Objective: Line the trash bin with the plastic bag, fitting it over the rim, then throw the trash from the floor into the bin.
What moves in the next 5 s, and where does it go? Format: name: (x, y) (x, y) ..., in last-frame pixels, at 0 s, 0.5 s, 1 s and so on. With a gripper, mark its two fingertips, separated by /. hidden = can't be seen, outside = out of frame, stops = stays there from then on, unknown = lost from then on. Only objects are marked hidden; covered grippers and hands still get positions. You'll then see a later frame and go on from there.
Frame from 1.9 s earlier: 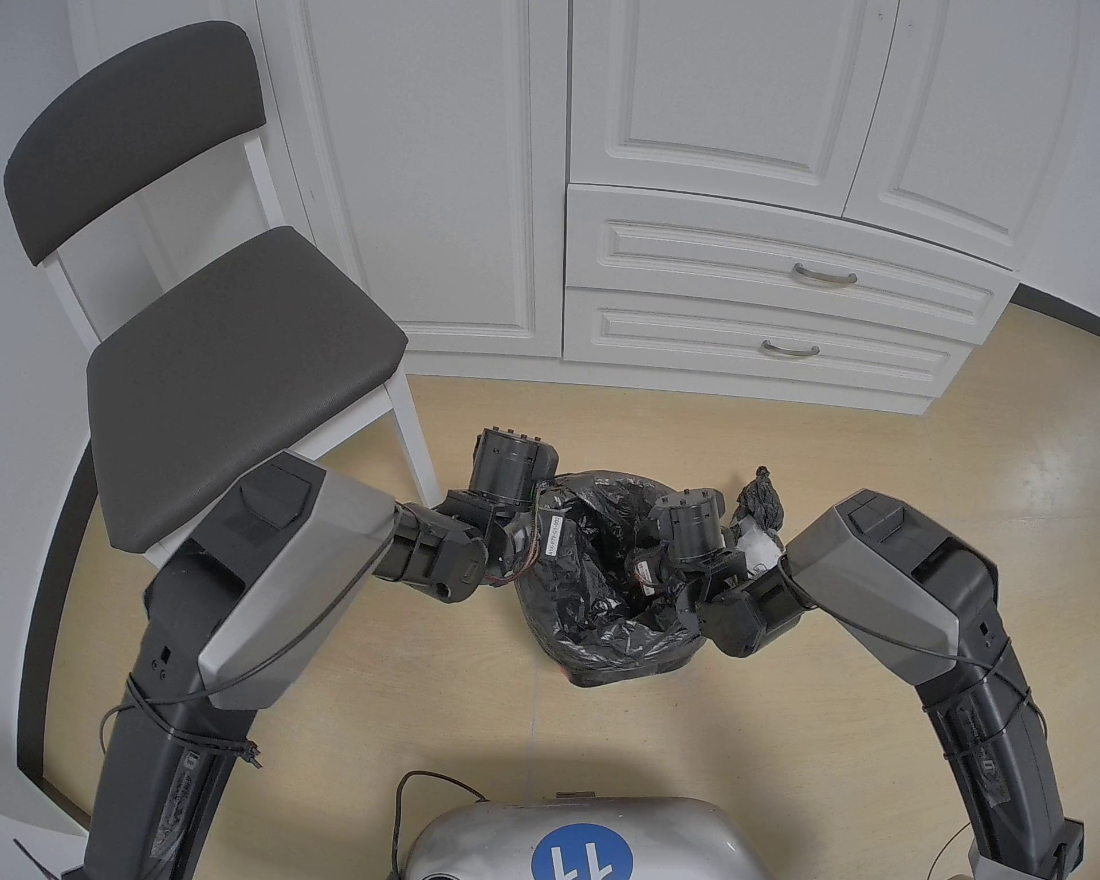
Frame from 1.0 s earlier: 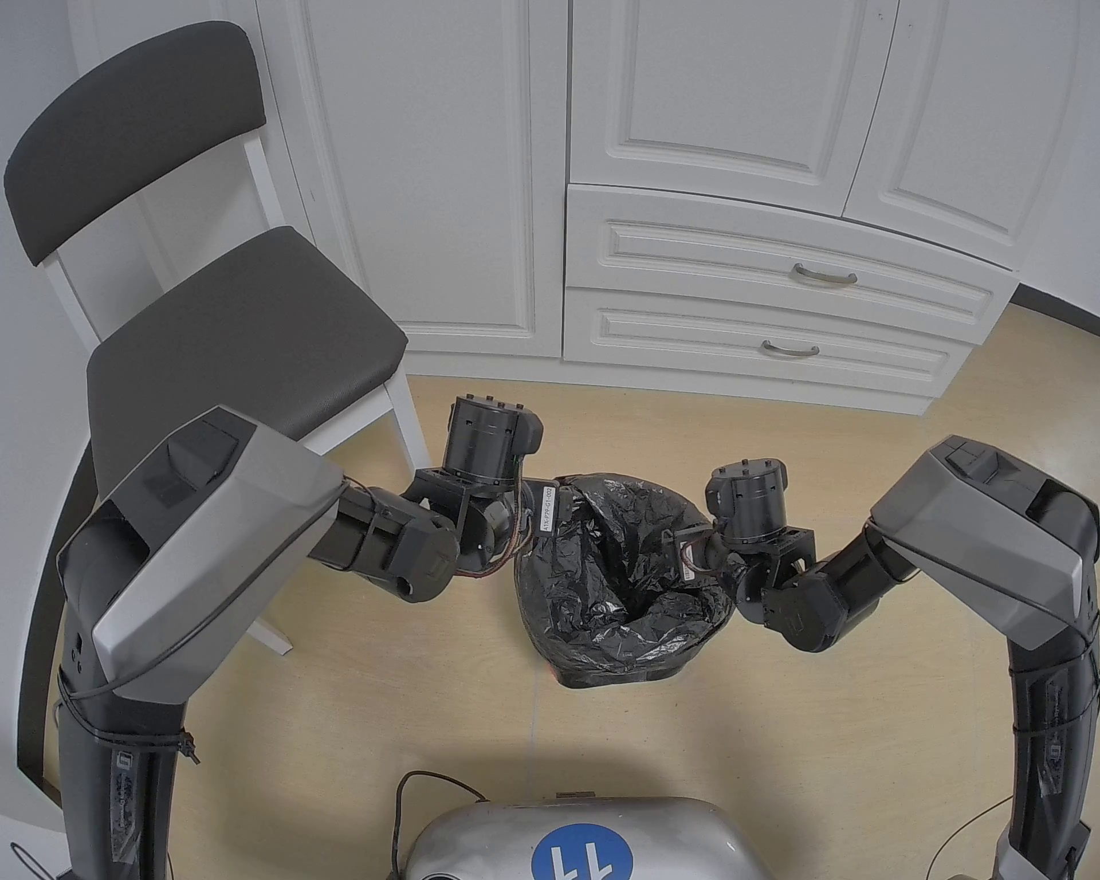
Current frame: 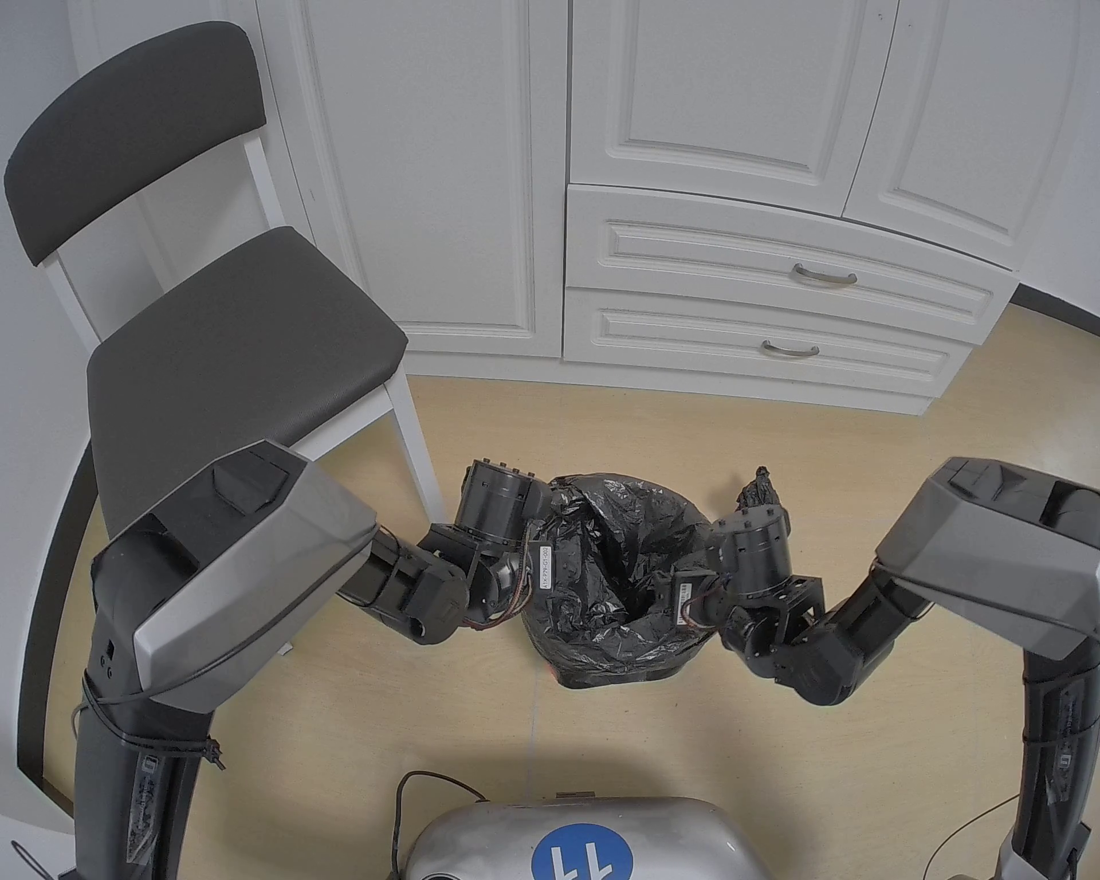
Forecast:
black plastic bin liner: (626, 577) (627, 577) (643, 577) (642, 584) (637, 589) (630, 593) (629, 597) (628, 601) (629, 603) (626, 607) (619, 614)
small trash bin: (619, 586) (619, 586) (638, 586) (637, 591) (632, 596) (627, 600) (627, 603) (626, 606) (626, 608) (623, 612) (617, 617)
robot's left gripper: (473, 553)/(556, 555) (462, 573)/(541, 566) (478, 558)/(556, 545) (488, 547)/(569, 533) (485, 539)/(566, 525) (483, 535)/(563, 520) stops
robot's right gripper: (661, 576)/(742, 571) (612, 577)/(689, 581) (634, 568)/(706, 576) (632, 572)/(704, 579) (620, 562)/(692, 574) (624, 527)/(697, 542) (625, 523)/(700, 537) (624, 546)/(700, 556) (673, 502)/(753, 512) (724, 533)/(796, 534) (722, 557)/(791, 557)

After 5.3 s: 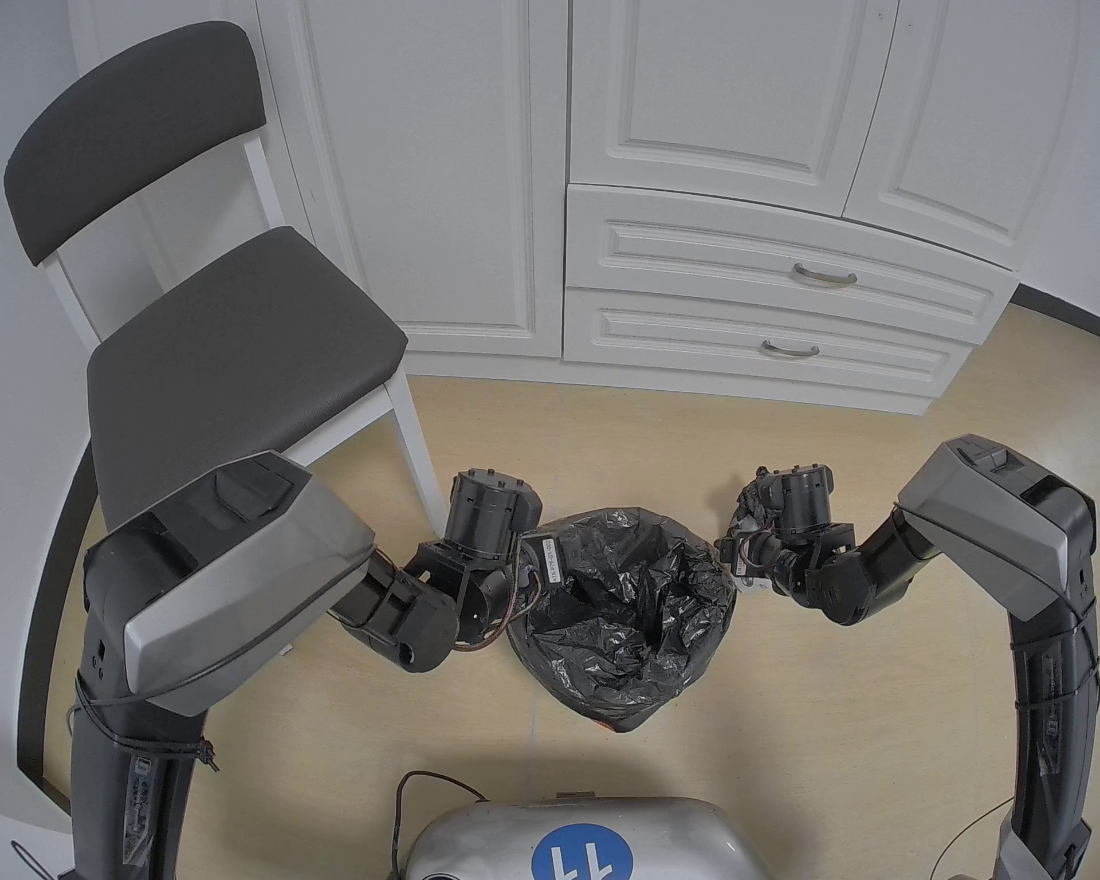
robot's left gripper: (490, 551)/(571, 540) (483, 546)/(557, 568) (528, 538)/(596, 569) (517, 524)/(586, 553) (501, 527)/(571, 552) (529, 530)/(606, 551) (512, 528)/(597, 548) (461, 521)/(564, 543) (334, 527)/(454, 548) (208, 532)/(312, 533) (183, 516)/(281, 509)
robot's right gripper: (727, 541)/(797, 543) (739, 519)/(809, 522) (751, 508)/(821, 514) (756, 505)/(826, 511) (761, 503)/(830, 510) (761, 518)/(831, 518) (779, 523)/(853, 509) (823, 554)/(895, 525) (814, 428)/(882, 421) (768, 455)/(828, 455) (752, 486)/(806, 488)

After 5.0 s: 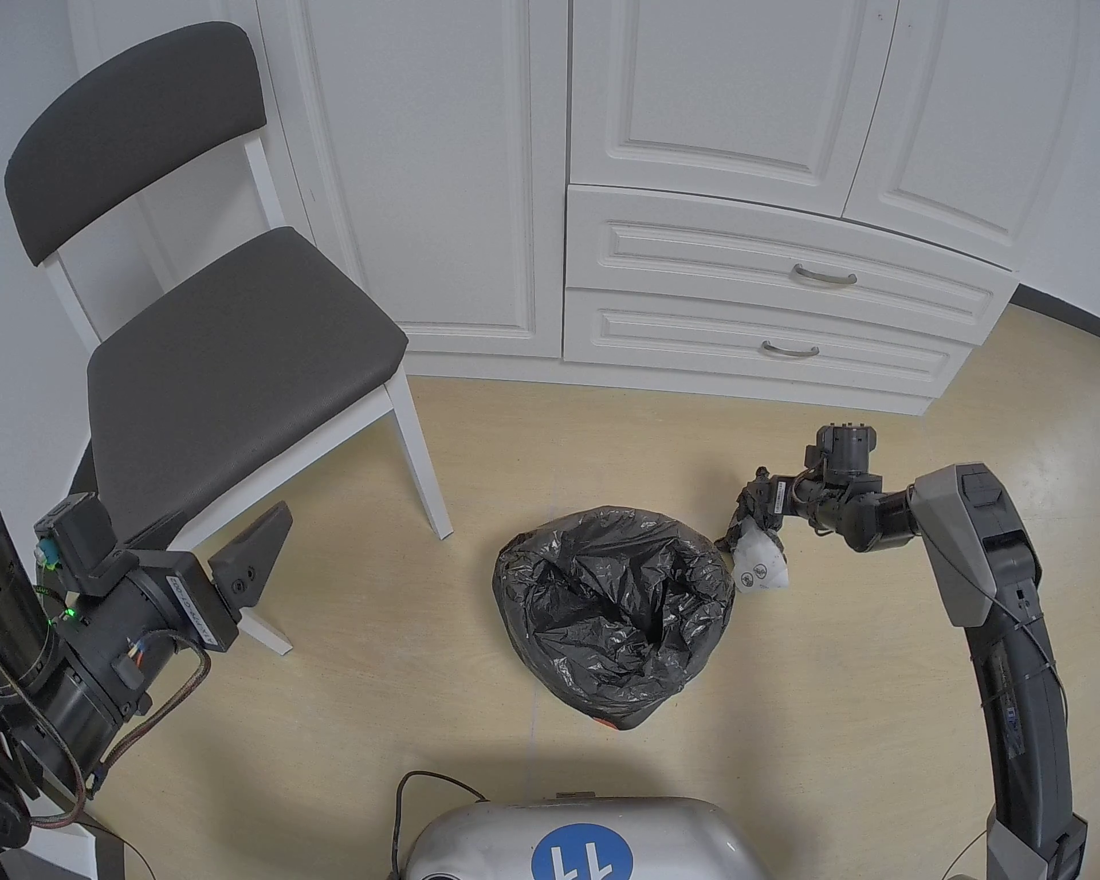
black plastic bin liner: (614, 612) (614, 612) (614, 612) (614, 612) (614, 612) (614, 626) (615, 646) (615, 646) (615, 637) (614, 627) (614, 617)
small trash bin: (614, 617) (614, 617) (614, 617) (614, 617) (614, 617) (614, 631) (615, 651) (615, 651) (615, 642) (614, 632) (614, 622)
crumpled black and white trash: (756, 535) (756, 535) (756, 535) (756, 535) (756, 535) (758, 545) (761, 560) (756, 562) (743, 522) (730, 482) (717, 442)
robot's left gripper: (183, 516)/(281, 509) (180, 512)/(278, 504) (175, 509)/(272, 500) (177, 512)/(273, 504) (173, 505)/(271, 515) (183, 519)/(283, 534) (186, 524)/(286, 541) (184, 520)/(284, 536) (182, 520)/(282, 537) (171, 510)/(268, 527) (177, 511)/(277, 529)
robot's right gripper: (752, 486)/(806, 488) (733, 519)/(783, 519) (749, 520)/(765, 521) (764, 506)/(767, 506) (777, 505)/(782, 505) (756, 506)/(808, 502) (744, 525)/(795, 521) (765, 542)/(769, 541) (779, 527)/(782, 527) (803, 465)/(806, 464) (736, 412)/(740, 412)

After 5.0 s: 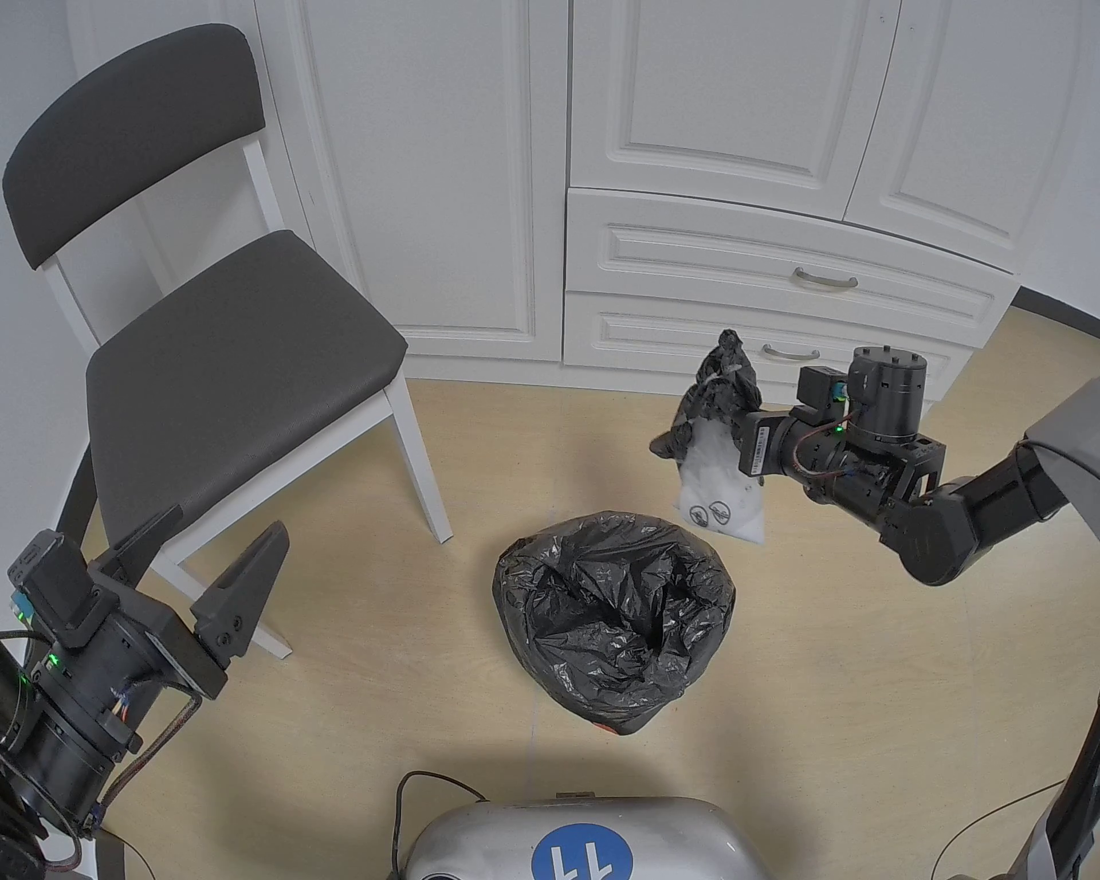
crumpled black and white trash: (717, 442) (679, 491) (641, 540) (621, 576) (626, 593) (626, 605) (622, 614) stops
robot's left gripper: (177, 511)/(277, 529) (136, 488)/(241, 513) (79, 460)/(178, 471) (70, 454)/(167, 462) stops
robot's right gripper: (736, 412)/(740, 412) (644, 497)/(648, 496) (634, 527)/(638, 526) (629, 566)/(632, 565) (639, 582)/(642, 580) (629, 589)/(632, 588) (629, 602)/(632, 600) (604, 595)/(660, 569) (599, 562)/(663, 536) (601, 549)/(648, 532) (615, 567)/(618, 565)

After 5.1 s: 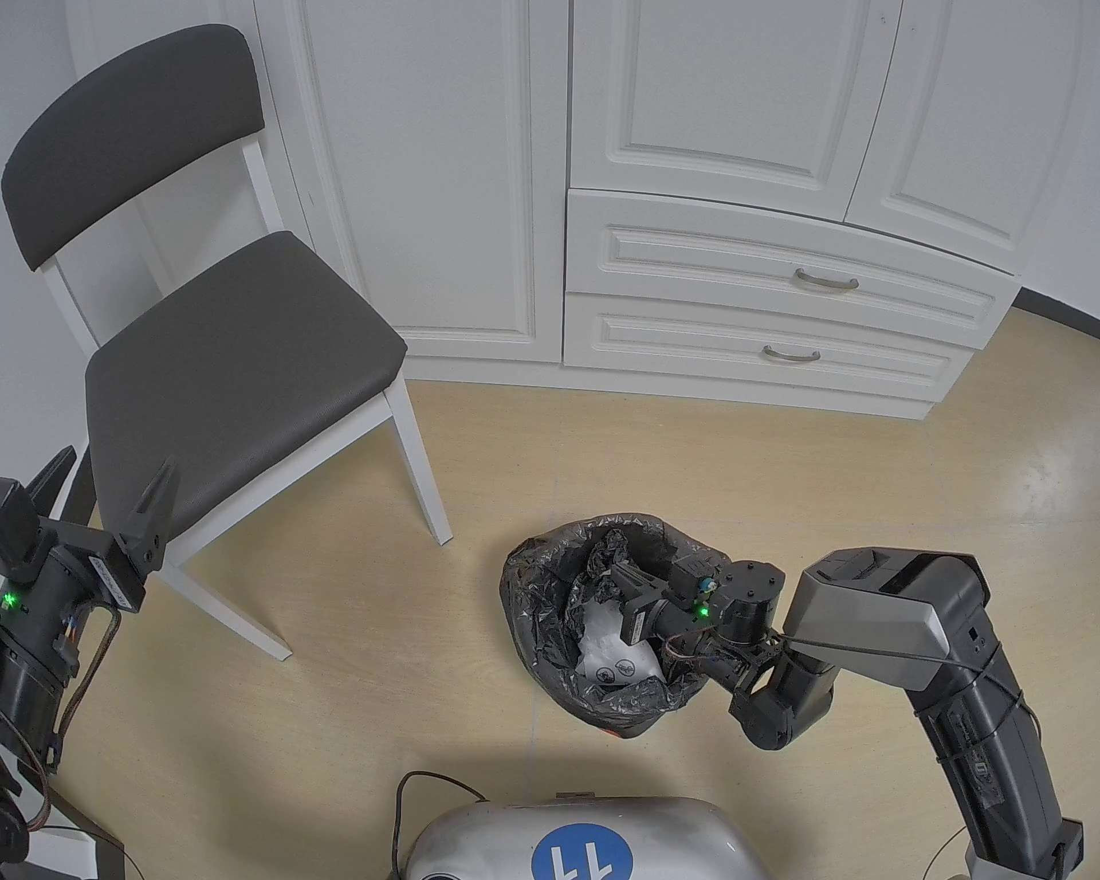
robot's left gripper: (71, 454)/(169, 463) (72, 455)/(169, 463) (75, 472)/(172, 483) (80, 501)/(175, 516) (54, 563)/(144, 593) outside/(57, 562) outside outside outside/(28, 696) (1, 721)/(72, 737) (14, 723)/(87, 746)
robot's right gripper: (615, 570)/(618, 569) (624, 550)/(629, 547) (619, 556)/(690, 519) (723, 568)/(799, 541) (847, 557)/(922, 528) (1008, 520)/(1071, 492) outside outside (1032, 743)/(1085, 700) (1038, 734)/(1094, 700) (1020, 754)/(1080, 710)

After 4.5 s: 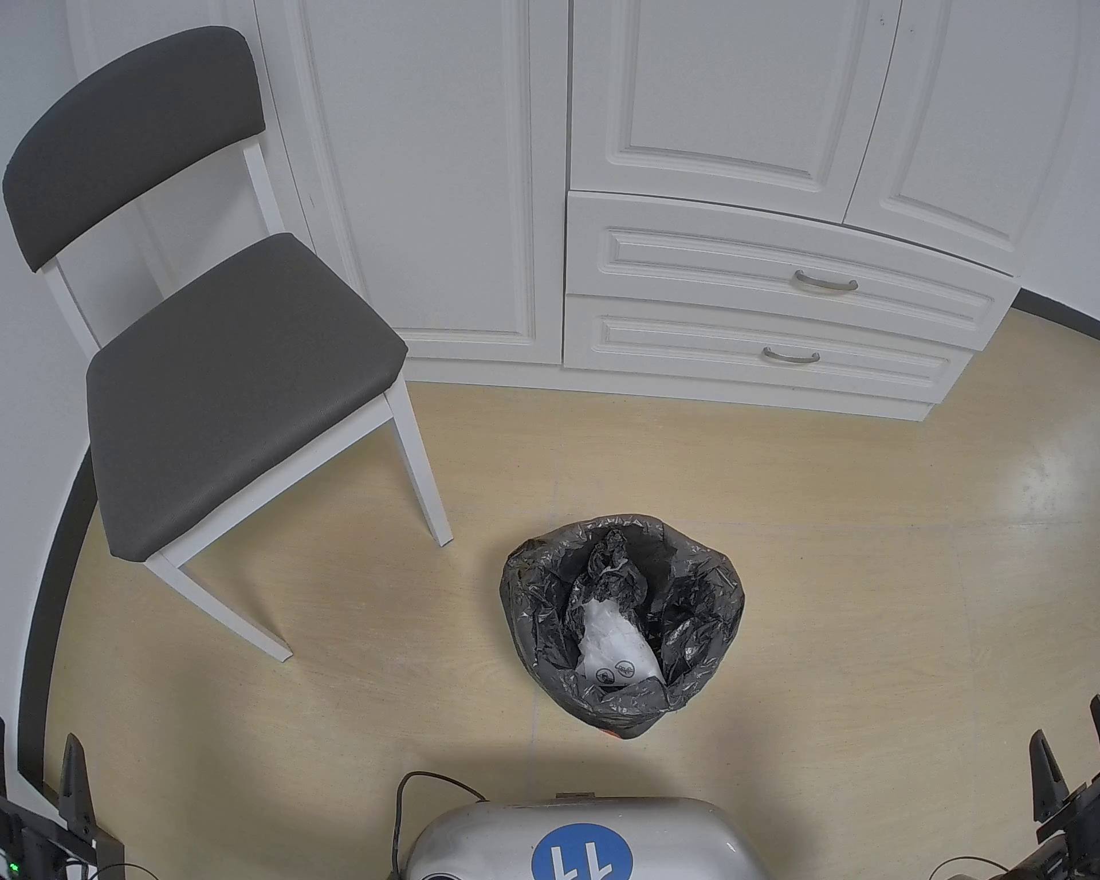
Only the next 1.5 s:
robot's left gripper: (1, 721)/(72, 737) (14, 723)/(87, 746) (50, 737)/(131, 781) (50, 737)/(130, 780)
robot's right gripper: (1038, 734)/(1094, 700) (1020, 754)/(1080, 710) stops

